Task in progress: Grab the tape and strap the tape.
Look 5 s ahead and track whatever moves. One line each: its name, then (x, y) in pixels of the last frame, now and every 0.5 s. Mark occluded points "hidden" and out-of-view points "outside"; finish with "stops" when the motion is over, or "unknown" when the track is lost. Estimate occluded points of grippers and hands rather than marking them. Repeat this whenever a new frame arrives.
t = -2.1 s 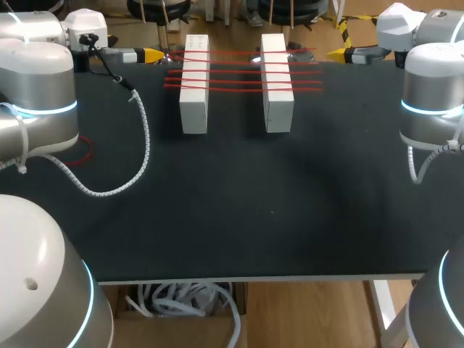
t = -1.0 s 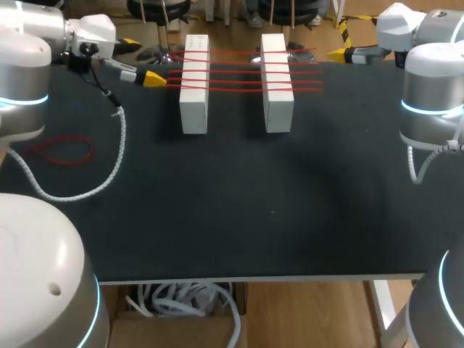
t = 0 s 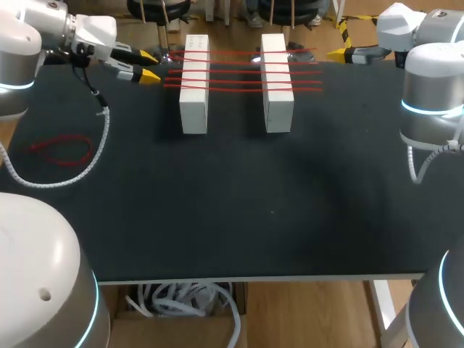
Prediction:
red cable tie: (243, 90) (243, 90) (243, 90) (243, 90) (243, 90) (243, 90) (246, 90) (254, 89) (259, 87) (260, 87) (274, 80)
robot's left gripper: (153, 68) (160, 75) (164, 78) (165, 81) (165, 84) (165, 86) (171, 81) (182, 78) (190, 66) (190, 66) (202, 60)

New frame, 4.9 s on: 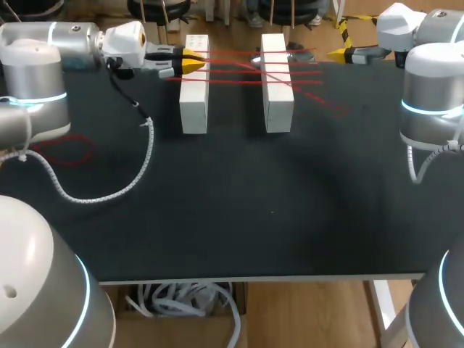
red cable tie: (273, 79) (279, 85) (285, 89) (283, 90) stops
robot's left gripper: (199, 59) (212, 70) (204, 79) stops
robot's right gripper: (352, 37) (352, 37) (352, 37) (352, 37) (355, 33) (375, 43) (385, 64) (383, 69) (376, 89) (376, 94) (377, 100)

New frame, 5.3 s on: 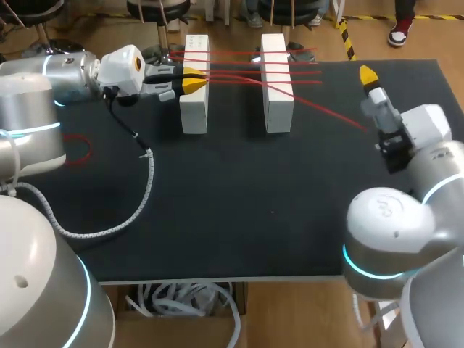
robot's right gripper: (372, 101) (361, 111) (355, 111) (336, 112) (335, 102) (342, 99) (350, 100) (356, 101) (357, 102) (359, 104) (355, 102)

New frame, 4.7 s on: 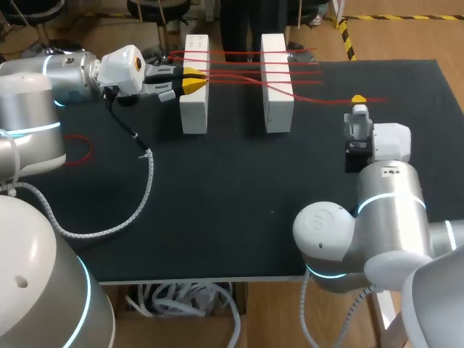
red cable tie: (291, 91) (291, 95) (291, 100) (292, 101) (294, 101) (297, 104) (299, 107) (297, 107) (295, 106) (293, 105) (291, 105)
robot's left gripper: (201, 77) (201, 77) (205, 79) (209, 76) (216, 72) (230, 77) stops
robot's right gripper: (357, 103) (355, 102) (355, 102) (355, 102) (355, 102) (355, 102) (355, 102) (356, 102) (346, 100) (335, 91) (333, 90)

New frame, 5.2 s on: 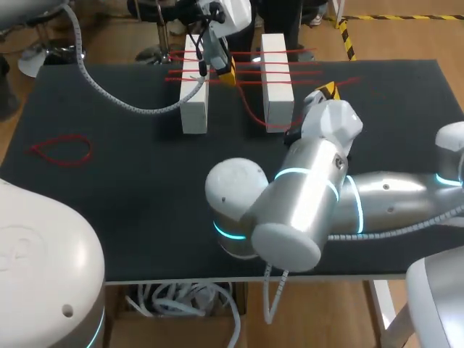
red cable tie: (291, 104) (285, 105) (280, 103) (276, 102) (271, 100) (271, 99) (271, 98) stops
robot's right gripper: (332, 89) (322, 97) (319, 96) (300, 86) (287, 81) (286, 80) (285, 79) (281, 80) (273, 80) (268, 80) (266, 79)

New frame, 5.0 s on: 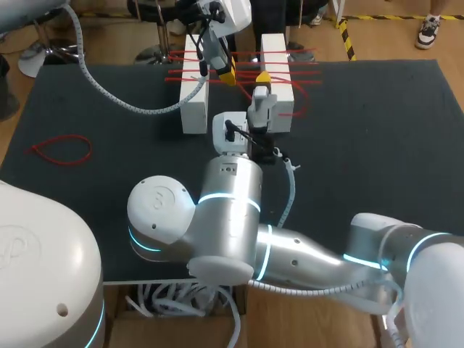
robot's right gripper: (266, 79) (260, 82) (260, 82) (262, 84) (259, 84) (254, 81) (262, 76) (265, 80) (263, 79) (261, 80) (256, 78)

